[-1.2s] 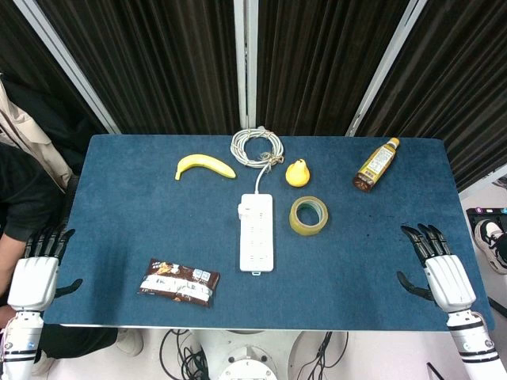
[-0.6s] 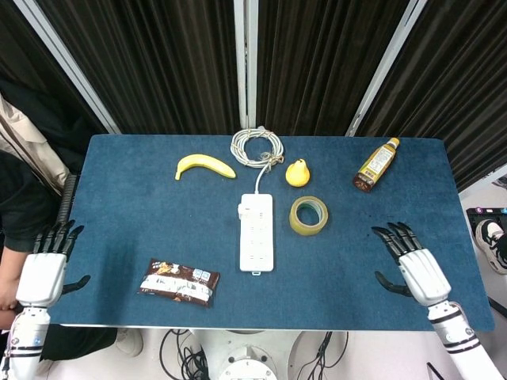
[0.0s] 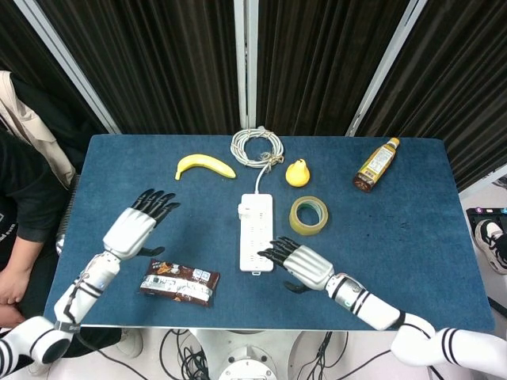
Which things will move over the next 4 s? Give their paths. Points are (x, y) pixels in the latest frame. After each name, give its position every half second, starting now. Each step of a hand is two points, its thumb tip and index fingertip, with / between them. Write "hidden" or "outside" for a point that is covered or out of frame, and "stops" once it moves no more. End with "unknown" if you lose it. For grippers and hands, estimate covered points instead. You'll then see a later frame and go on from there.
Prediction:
small white charger plug: (244, 211) (244, 211) (245, 213) (246, 212) (246, 211) (245, 209) (244, 205) (230, 200) (208, 196)
left robot hand: (164, 249)/(180, 204) (206, 235)/(223, 203) (234, 236)/(251, 209) (246, 226)/(261, 203) (249, 220)/(256, 209) (250, 219)/(256, 208) (250, 215)/(255, 202) (231, 213)/(239, 190) (201, 215)/(214, 178)
right robot hand: (284, 283)/(257, 253) (273, 279)/(251, 257) (271, 280)/(250, 260) (269, 281)/(249, 260) (268, 280)/(248, 261) (268, 282)/(248, 261) (269, 282)/(249, 259) (295, 271)/(280, 244) (339, 254)/(330, 222)

